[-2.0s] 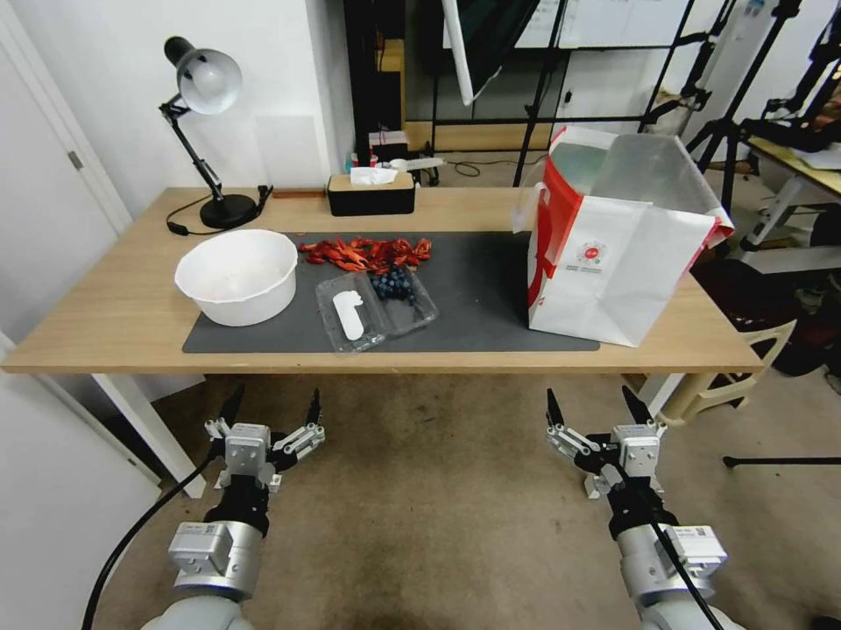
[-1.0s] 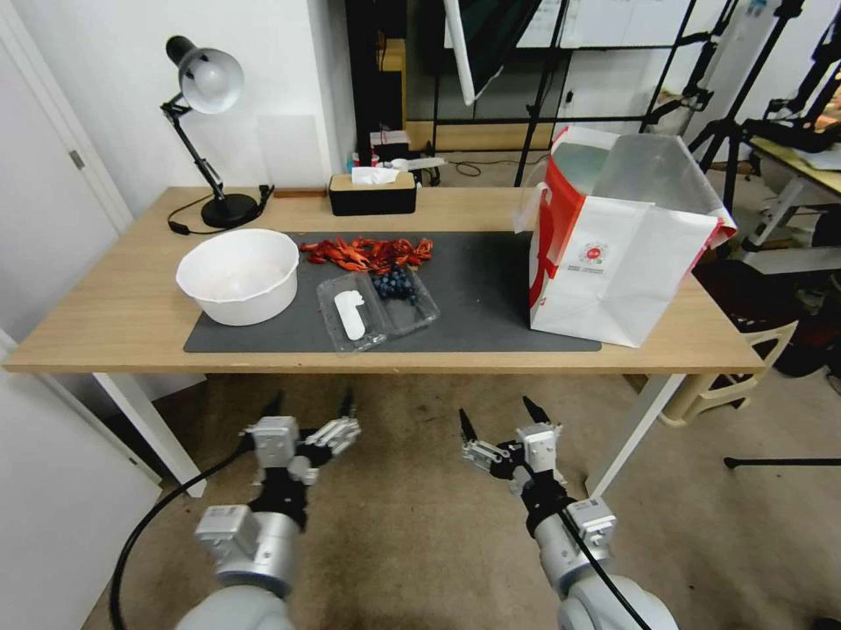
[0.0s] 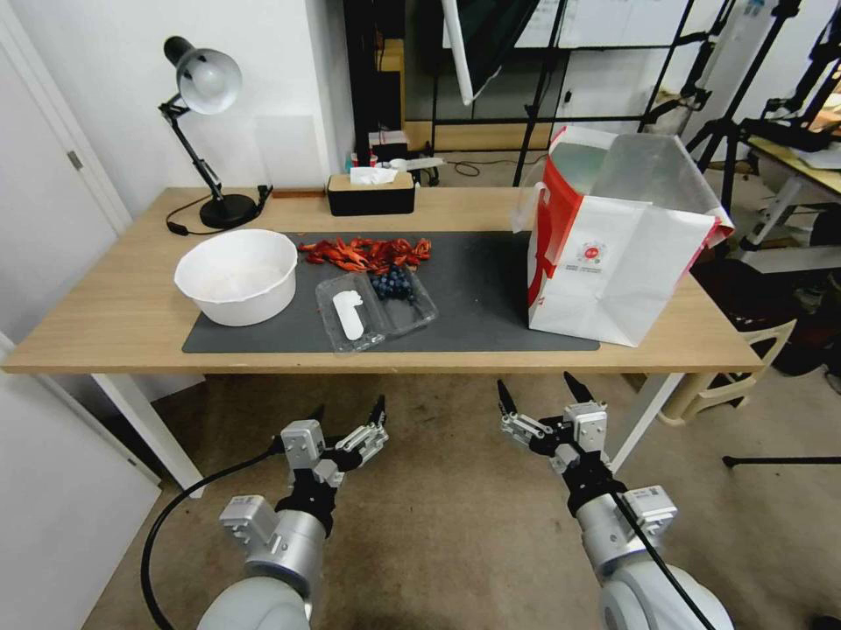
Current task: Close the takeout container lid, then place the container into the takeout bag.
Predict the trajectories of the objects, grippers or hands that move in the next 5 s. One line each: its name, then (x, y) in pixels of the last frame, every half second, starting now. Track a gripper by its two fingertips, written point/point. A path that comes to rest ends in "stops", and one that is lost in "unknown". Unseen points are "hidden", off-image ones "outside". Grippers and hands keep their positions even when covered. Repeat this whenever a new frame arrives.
clear plastic clamshell container of blueberries: (377, 307) (377, 307) (377, 307) (377, 307) (377, 307) (377, 307) (375, 304) (369, 299) (366, 297) (362, 295) (359, 296)
robot's left gripper: (323, 404)/(380, 396) (370, 379)/(397, 341) (394, 349)/(413, 307) (388, 342)/(408, 301) (392, 345)/(412, 304) (390, 337)/(410, 296) (381, 332)/(399, 291) (368, 325)/(383, 283) (361, 321)/(373, 279) (349, 318)/(361, 276) (344, 322)/(355, 279)
robot's right gripper: (561, 375)/(498, 384) (561, 379)/(498, 389) (566, 386)/(503, 394) (568, 388)/(506, 396) (566, 388)/(504, 396) (563, 391)/(502, 399) (559, 396)/(497, 405) (554, 402)/(493, 412) (549, 405)/(489, 416) stops

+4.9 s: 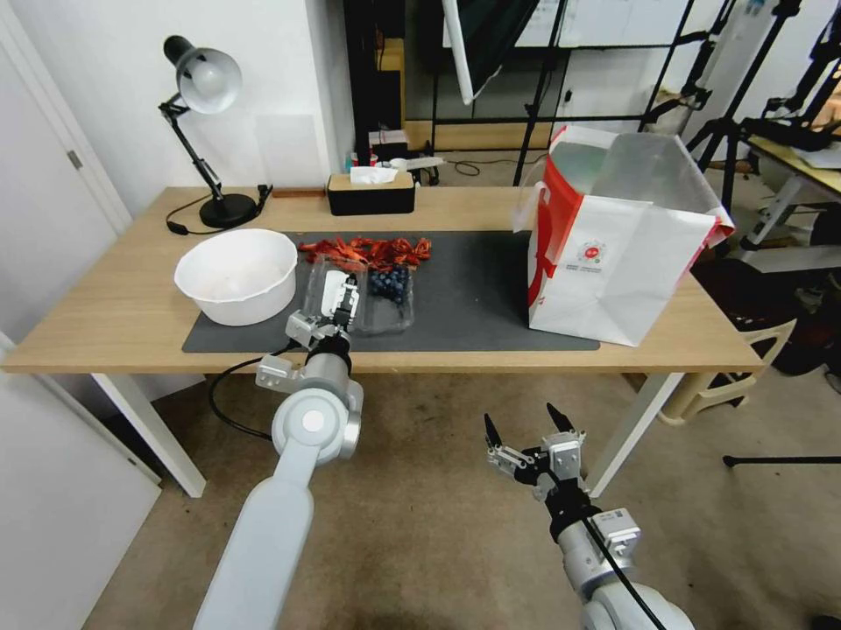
robot's left gripper: (344, 319)/(354, 276) (343, 337)/(355, 294) (292, 356)/(321, 321) (238, 391)/(301, 389) (249, 401)/(309, 411) (254, 397)/(313, 406) (292, 377)/(331, 352) (338, 346)/(356, 305) (346, 346)/(365, 306) (346, 340)/(364, 300) (343, 338)/(361, 298)

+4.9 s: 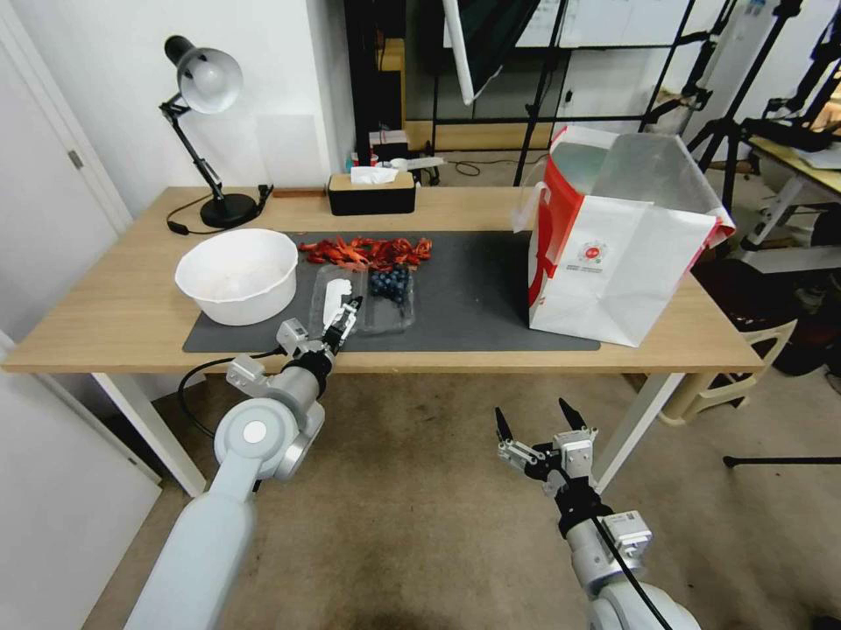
clear plastic clamshell container of blueberries: (361, 302) (359, 299) (360, 287) (372, 289) (384, 290) (389, 292) stops
robot's left gripper: (344, 337)/(362, 298) (337, 331)/(353, 292) (329, 309)/(351, 276) (356, 283)/(382, 259) (396, 301)/(418, 271) (401, 308)/(415, 295) (404, 315)/(404, 315) (400, 315)/(400, 315) stops
robot's right gripper: (558, 401)/(497, 411) (557, 406)/(496, 416) (554, 407)/(493, 418) (554, 406)/(493, 417) (555, 404)/(493, 415) (539, 371)/(481, 378) (515, 325)/(485, 306) (472, 302)/(450, 275) (442, 287)/(413, 259) (428, 292)/(392, 268) (417, 302)/(381, 278)

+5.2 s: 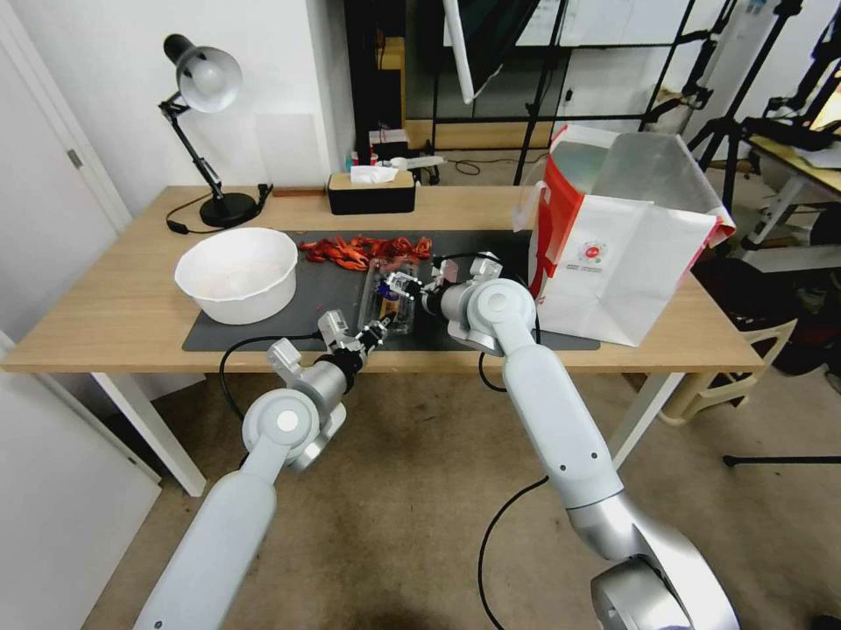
clear plastic clamshell container of blueberries: (388, 297) (384, 297) (388, 291) (394, 258) (425, 195) (539, 110) (633, 96) hidden hidden hidden hidden
robot's left gripper: (395, 314)/(395, 314) (391, 314)/(391, 314) (374, 312)/(374, 312) (309, 327)/(316, 326) (242, 371)/(289, 373) (229, 396)/(285, 395) (232, 396)/(288, 394) (240, 395)/(294, 393) (245, 390)/(299, 389) (254, 380)/(307, 380) (253, 380)/(307, 382)
robot's right gripper: (415, 303)/(382, 282) (402, 299)/(390, 290) (400, 290)/(400, 290) (400, 261)/(399, 261) (427, 195)/(427, 195) (572, 89)/(571, 89) (639, 79)/(639, 79) (661, 152)/(636, 142) (664, 140)/(607, 124) (594, 202)/(532, 214) (591, 329)/(529, 339)

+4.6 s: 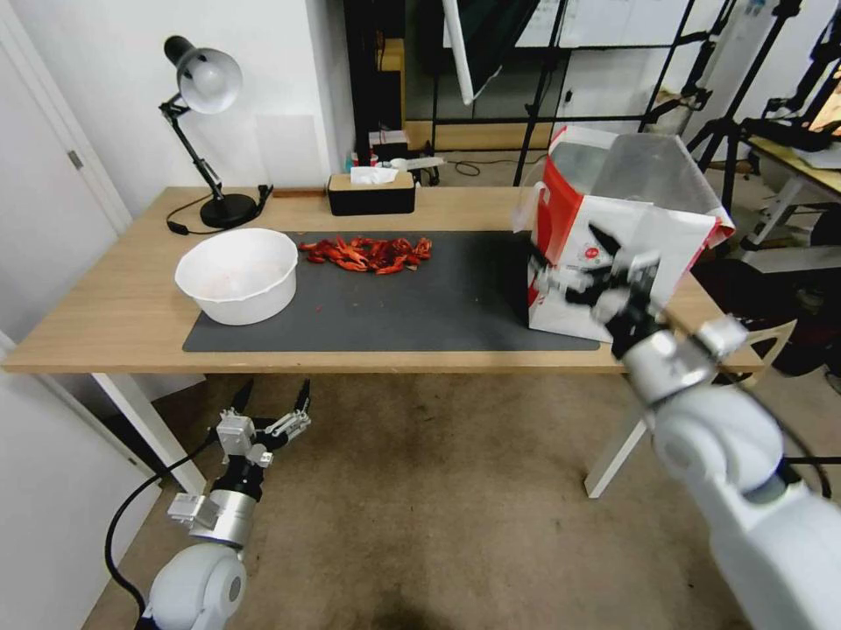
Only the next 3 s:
robot's right gripper: (588, 234)/(526, 249) (593, 343)/(531, 352) (597, 391)/(535, 392) stops

